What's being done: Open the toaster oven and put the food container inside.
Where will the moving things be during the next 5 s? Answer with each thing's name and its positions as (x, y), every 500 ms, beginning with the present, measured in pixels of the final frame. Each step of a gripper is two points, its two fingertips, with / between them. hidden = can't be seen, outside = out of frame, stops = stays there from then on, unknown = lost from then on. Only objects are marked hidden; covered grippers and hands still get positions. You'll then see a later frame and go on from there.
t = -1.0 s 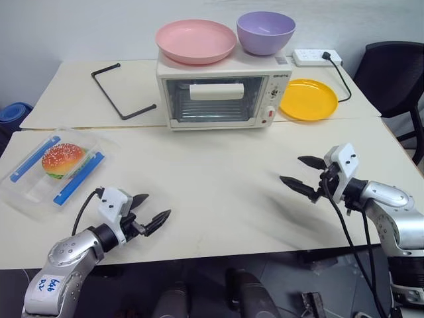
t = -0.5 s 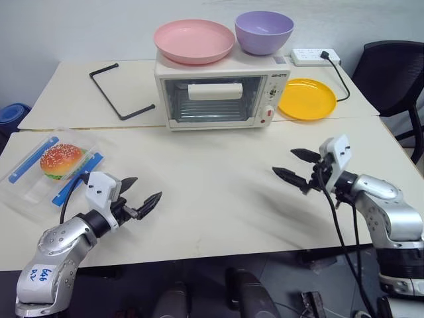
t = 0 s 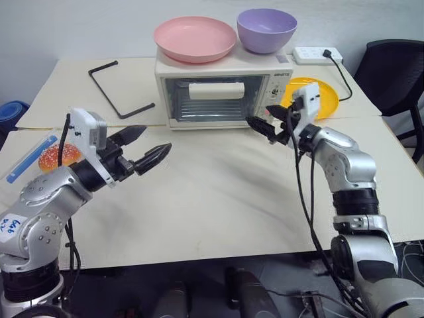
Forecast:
clear food container with blue clips and a burger: (53, 171) (53, 171) (53, 171) (53, 171) (53, 171) (53, 171) (53, 171) (53, 171) (57, 167) (66, 158) (158, 136)
glass toaster oven door with white handle: (215, 101) (215, 101) (207, 115) (210, 131) (213, 146) stops
left gripper: (147, 127)/(172, 144) (154, 109)/(180, 131) (143, 96)/(168, 114) (154, 115)/(167, 125) (172, 152)/(173, 154) (155, 155)/(157, 157) (72, 158)/(75, 161) (12, 181)/(17, 187) (23, 182)/(27, 187) (38, 178)/(44, 182) (122, 132)/(125, 135)
right gripper: (266, 107)/(245, 118) (244, 92)/(223, 105) (231, 116)/(213, 134) (246, 142)/(230, 162) (264, 168)/(251, 190) (253, 156)/(245, 183) (245, 151)/(242, 182) (239, 151)/(239, 183) (240, 155)/(240, 188) (248, 158)/(248, 191) (256, 164)/(251, 195)

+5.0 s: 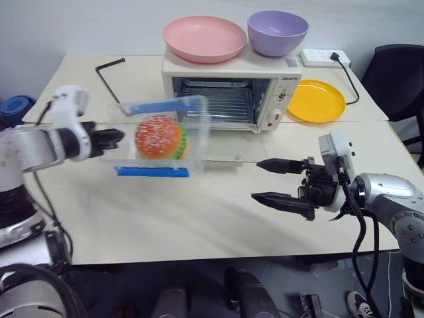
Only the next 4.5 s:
clear food container with blue clips and a burger: (158, 136) (215, 140) (216, 143) (216, 142) (215, 123) (214, 100) stops
glass toaster oven door with white handle: (213, 146) (213, 146) (217, 149) (217, 149) (215, 149) (213, 148) (213, 148) (213, 148) (211, 118) (210, 99)
left gripper: (122, 132)/(125, 135) (180, 124)/(182, 128) (178, 138)/(180, 141) (170, 161)/(172, 164) (186, 142)/(188, 145) (201, 110)/(203, 113) (164, 99)/(166, 102) (119, 127)/(134, 153) (104, 122)/(122, 149) (94, 120)/(114, 146)
right gripper: (256, 164)/(251, 195) (266, 163)/(256, 191) (253, 169)/(246, 185) (233, 181)/(231, 184) (232, 150)/(230, 153) (237, 117)/(235, 119) (244, 152)/(242, 154) (251, 170)/(248, 172) (285, 136)/(276, 147) (306, 117)/(292, 132)

